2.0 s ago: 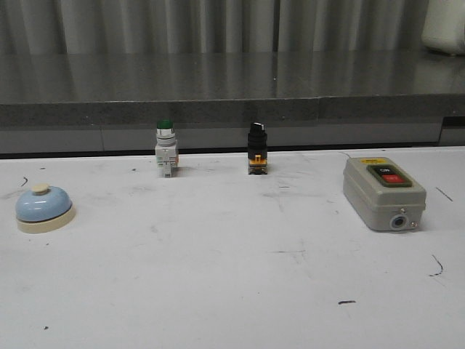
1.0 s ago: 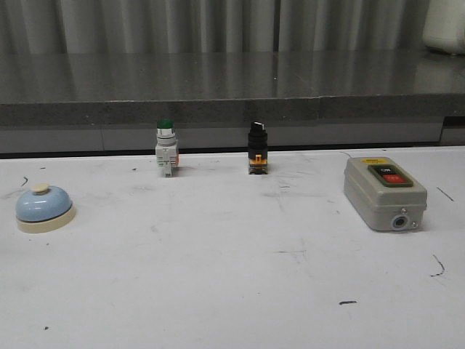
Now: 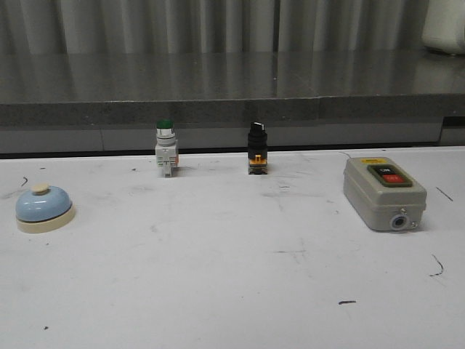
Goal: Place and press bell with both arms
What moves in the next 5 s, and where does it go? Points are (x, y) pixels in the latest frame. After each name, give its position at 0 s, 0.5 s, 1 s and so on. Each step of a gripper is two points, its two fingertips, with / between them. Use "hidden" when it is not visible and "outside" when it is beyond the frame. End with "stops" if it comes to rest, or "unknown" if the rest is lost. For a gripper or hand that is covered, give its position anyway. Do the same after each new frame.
blue bell with cream base: (45, 209) (45, 209) (45, 209) (45, 209) (45, 209) (45, 208) (52, 205) (174, 181) (205, 212) (211, 218) (211, 218)
robot's left gripper: outside outside outside outside (7, 184)/(51, 191) (21, 218)/(60, 224) (34, 212)/(70, 218) (167, 185)/(200, 196) (196, 223)/(229, 239) (194, 196)/(235, 213) (84, 60)/(135, 64)

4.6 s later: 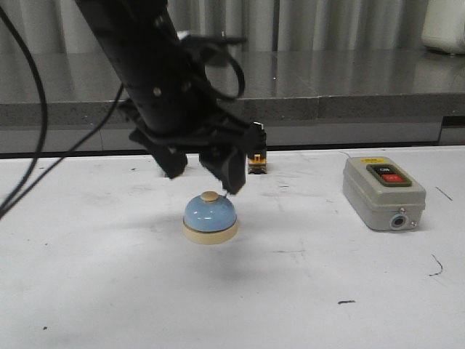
robot's left gripper: (191, 168)/(233, 182) (43, 50)/(95, 51) outside stops
robot's right gripper: outside outside outside outside outside (304, 57)/(304, 57) (196, 136)/(196, 136) (203, 188)/(203, 188) (252, 11)/(252, 11) outside outside

